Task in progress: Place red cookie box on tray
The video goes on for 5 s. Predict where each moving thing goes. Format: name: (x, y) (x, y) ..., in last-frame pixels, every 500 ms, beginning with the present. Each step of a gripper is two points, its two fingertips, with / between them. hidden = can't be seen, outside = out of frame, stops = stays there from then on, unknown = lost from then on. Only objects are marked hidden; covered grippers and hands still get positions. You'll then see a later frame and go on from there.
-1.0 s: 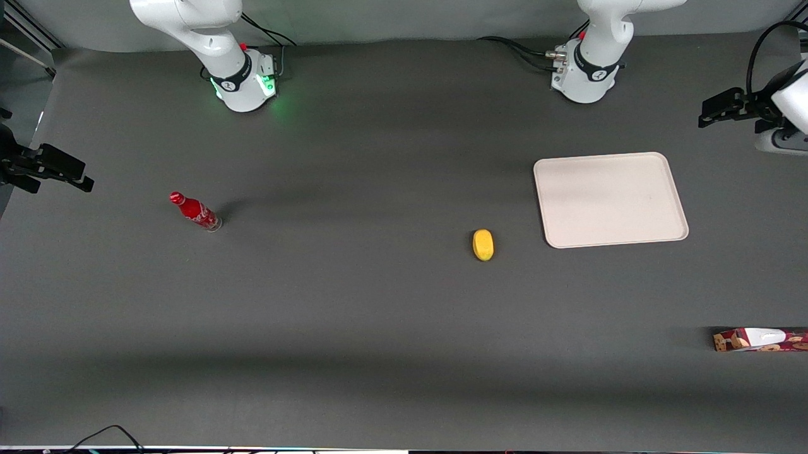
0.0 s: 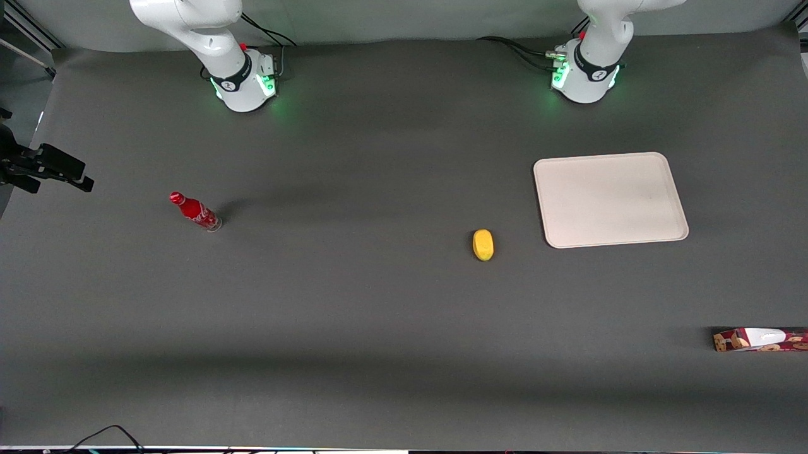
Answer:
red cookie box: (763, 339) (763, 339) (763, 339) (763, 339) (763, 337) (768, 328) (804, 262) hidden (755, 150) (707, 172) (686, 178)
gripper: outside outside (805, 344)/outside (795, 344)/(806, 316) (802, 349)/(805, 332) (806, 345)/(807, 339) outside outside (791, 158)/(799, 156) (701, 193)/(707, 193) (686, 193)/(691, 193)

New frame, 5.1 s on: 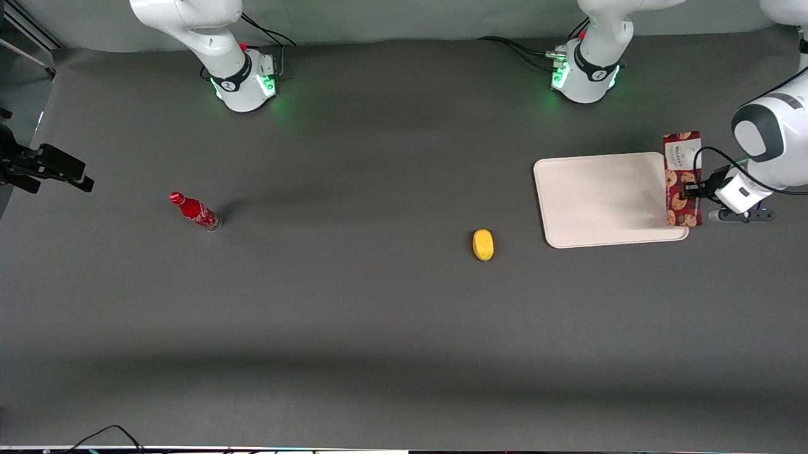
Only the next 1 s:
gripper: (682, 196)/(688, 196) (671, 204)/(684, 204) (682, 204)/(715, 209)

